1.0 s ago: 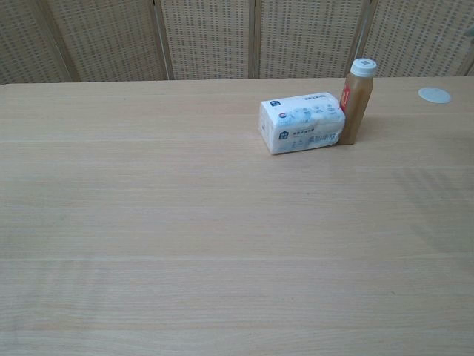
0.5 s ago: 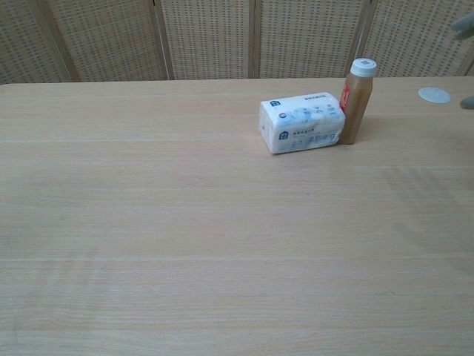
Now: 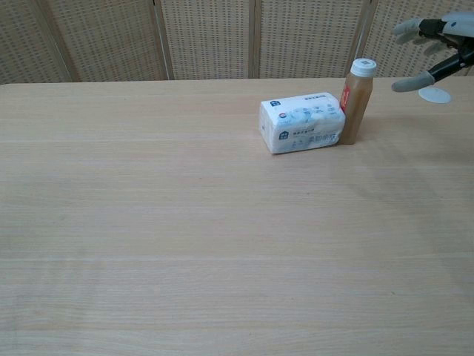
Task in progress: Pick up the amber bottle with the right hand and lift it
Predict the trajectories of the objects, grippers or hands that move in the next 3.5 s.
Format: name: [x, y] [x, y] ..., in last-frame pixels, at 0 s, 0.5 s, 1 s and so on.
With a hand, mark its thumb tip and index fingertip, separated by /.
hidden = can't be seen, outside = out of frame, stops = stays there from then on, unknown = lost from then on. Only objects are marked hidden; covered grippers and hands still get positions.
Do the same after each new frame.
amber bottle with white cap: [355, 102] [355, 102] [355, 102] [355, 102] [354, 101] [365, 105] [387, 81] [395, 36]
right robot hand: [393, 88]/[393, 32] [378, 91]/[386, 50] [358, 106]/[366, 70] [340, 112]/[354, 72] [340, 108]/[346, 68] [349, 103]/[355, 82] [372, 80]/[377, 62] [384, 28]/[388, 19]

